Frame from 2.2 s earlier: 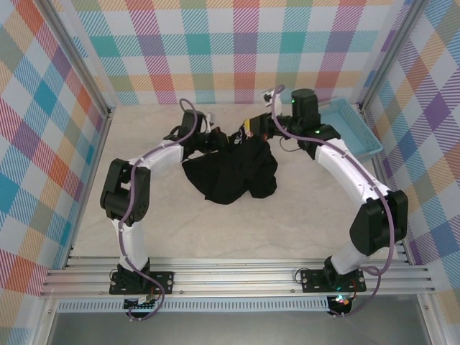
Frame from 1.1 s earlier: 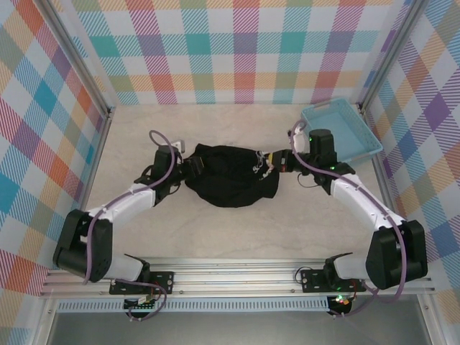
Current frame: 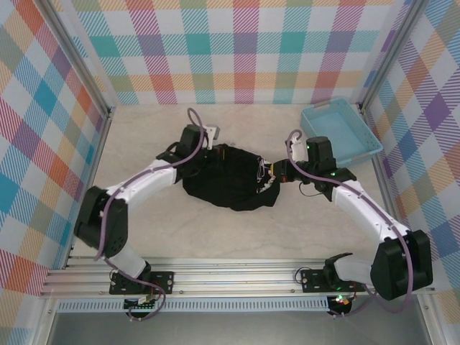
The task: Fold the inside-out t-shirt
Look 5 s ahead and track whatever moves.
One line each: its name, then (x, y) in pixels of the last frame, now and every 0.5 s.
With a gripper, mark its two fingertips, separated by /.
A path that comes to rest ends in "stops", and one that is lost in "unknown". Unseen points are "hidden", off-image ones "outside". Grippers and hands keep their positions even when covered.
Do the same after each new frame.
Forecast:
black t-shirt with floral print: (231, 178) (233, 168) (232, 169) (229, 178) (230, 178) (233, 179) (235, 180) (234, 184) (233, 188) stops
left gripper: (225, 154)/(225, 157) (203, 135)/(203, 138) (196, 130)/(197, 133) (207, 135)/(207, 137) (209, 140)/(210, 144) (215, 155)/(216, 161) (221, 170)/(221, 179) (221, 177)/(221, 186) (221, 183)/(221, 192) (217, 182)/(217, 191) (208, 172)/(208, 181)
right gripper: (270, 169)/(270, 172) (280, 159)/(280, 162) (271, 160)/(277, 157) (237, 166)/(252, 155) (222, 161)/(233, 152) (230, 155)/(236, 152) (237, 149)/(238, 152) (236, 162)/(238, 167) (234, 175)/(238, 183) (233, 179)/(236, 189) (232, 171)/(234, 180)

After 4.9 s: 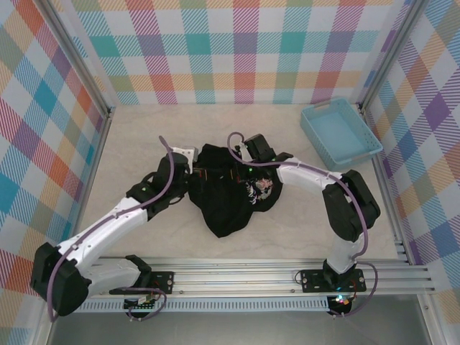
black t-shirt with floral print: (231, 188) (229, 189) (227, 190) (227, 188) (226, 181) (223, 177) (221, 175) (222, 175) (224, 174) (224, 155) (221, 135)
left gripper: (207, 172)/(207, 180) (212, 175)/(212, 183) (216, 176)/(216, 184) (212, 165)/(212, 168) (206, 134)/(207, 136) (204, 126)/(205, 128) (205, 125)/(205, 127) (204, 125)/(205, 127) (202, 125)/(203, 127) (159, 108)/(160, 110) (114, 85)/(116, 87)
right gripper: (231, 172)/(234, 180) (236, 169)/(238, 178) (240, 167)/(242, 176) (242, 166)/(245, 175) (241, 164)/(245, 174) (237, 179)/(240, 189) (242, 195)/(247, 204) (253, 191)/(256, 200) (272, 183)/(272, 189) (302, 149)/(302, 152) (326, 108)/(326, 111)

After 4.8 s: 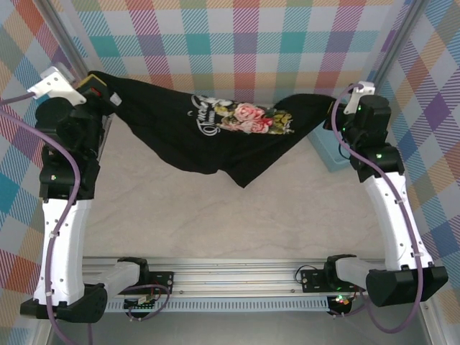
black t-shirt with floral print: (219, 131) (224, 142) (209, 150) (212, 151) (213, 149) (229, 156) (229, 157) (229, 158) (233, 157) (242, 158) (245, 166)
left gripper: (105, 86)/(106, 88) (128, 84)/(129, 86) (150, 117)/(152, 119) (152, 121)/(153, 123) (151, 122)/(152, 124) (147, 127)/(149, 129) (148, 127)/(150, 129) (149, 127)/(151, 129) (145, 130)/(147, 133) (146, 146)/(147, 148) (180, 157)/(183, 162)
right gripper: (330, 110)/(329, 113) (321, 105)/(321, 108) (274, 127)/(274, 135) (234, 165)/(235, 174) (252, 164)/(252, 167) (282, 149)/(282, 155) (270, 166)/(271, 171) (258, 182)/(259, 187) (275, 179)/(276, 183) (308, 165)/(308, 168) (304, 176)/(303, 179)

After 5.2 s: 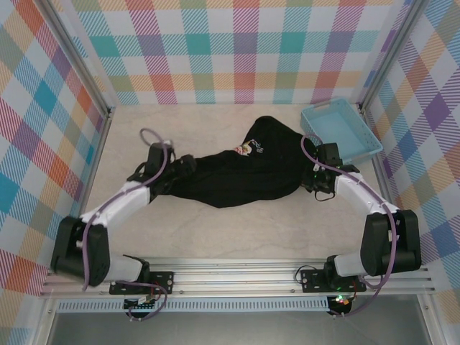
black t-shirt with floral print: (246, 170) (245, 170) (234, 165) (221, 127) (217, 149) (218, 73) (227, 97) (236, 122) (244, 143) (246, 147) (249, 155)
left gripper: (193, 161)/(197, 168) (208, 157)/(208, 162) (193, 142)/(194, 145) (135, 105)/(137, 107) (133, 91)/(134, 93) (133, 66)/(134, 68) (156, 101)/(156, 103) (178, 136)/(179, 139) (195, 164)/(195, 166) (187, 162)/(188, 165) (187, 170)/(188, 172)
right gripper: (303, 180)/(302, 183) (302, 180)/(301, 183) (305, 158)/(304, 161) (325, 123)/(324, 126) (317, 103)/(316, 106) (318, 68)/(316, 70) (302, 89)/(301, 92) (287, 111)/(286, 114) (277, 129)/(277, 131) (290, 132)/(290, 135) (303, 141)/(302, 144)

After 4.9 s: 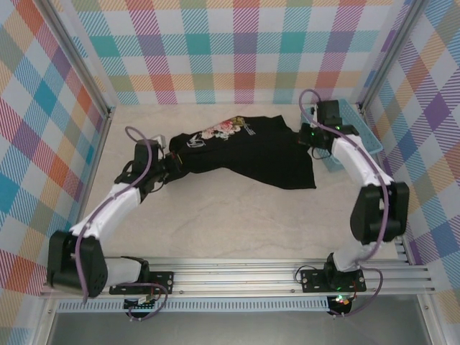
black t-shirt with floral print: (248, 151) (250, 170) (249, 178) (249, 178) (249, 178) (249, 178) (248, 178) (248, 177) (248, 176) (251, 178) (254, 178)
left gripper: (180, 161)/(182, 163) (208, 194)/(208, 198) (214, 190)/(214, 199) (221, 196)/(219, 205) (218, 188)/(217, 197) (214, 184)/(213, 193) (208, 180)/(208, 190) (213, 203)/(211, 211) (218, 196)/(216, 204) (221, 190)/(221, 193) (224, 190)/(224, 193)
right gripper: (300, 134)/(300, 137) (299, 166)/(299, 170) (248, 182)/(250, 191) (239, 187)/(242, 196) (234, 189)/(237, 199) (230, 190)/(233, 197) (226, 191)/(228, 195) (224, 187)/(224, 190) (227, 188)/(228, 191) (240, 188)/(244, 197) (240, 192)/(244, 201)

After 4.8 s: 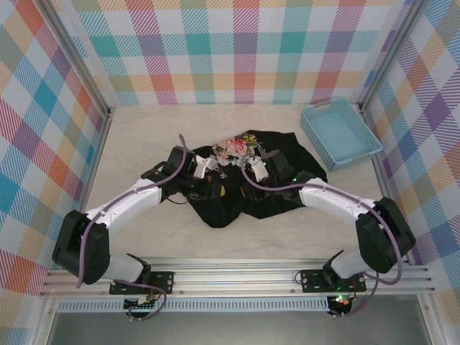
left gripper: (224, 190)/(224, 193) (224, 190)/(224, 193) (224, 190)/(224, 193) (216, 183)/(216, 189) (211, 180)/(212, 189) (218, 192)/(216, 201) (222, 194)/(220, 201) (231, 188)/(230, 190) stops
right gripper: (241, 189)/(245, 198) (237, 197)/(242, 205) (231, 190)/(236, 198) (232, 189)/(234, 194) (231, 187)/(232, 190) (229, 184)/(230, 187) (235, 183)/(236, 187) (244, 178)/(247, 188) (240, 182)/(244, 192) (236, 186)/(240, 196) (234, 186)/(238, 196)

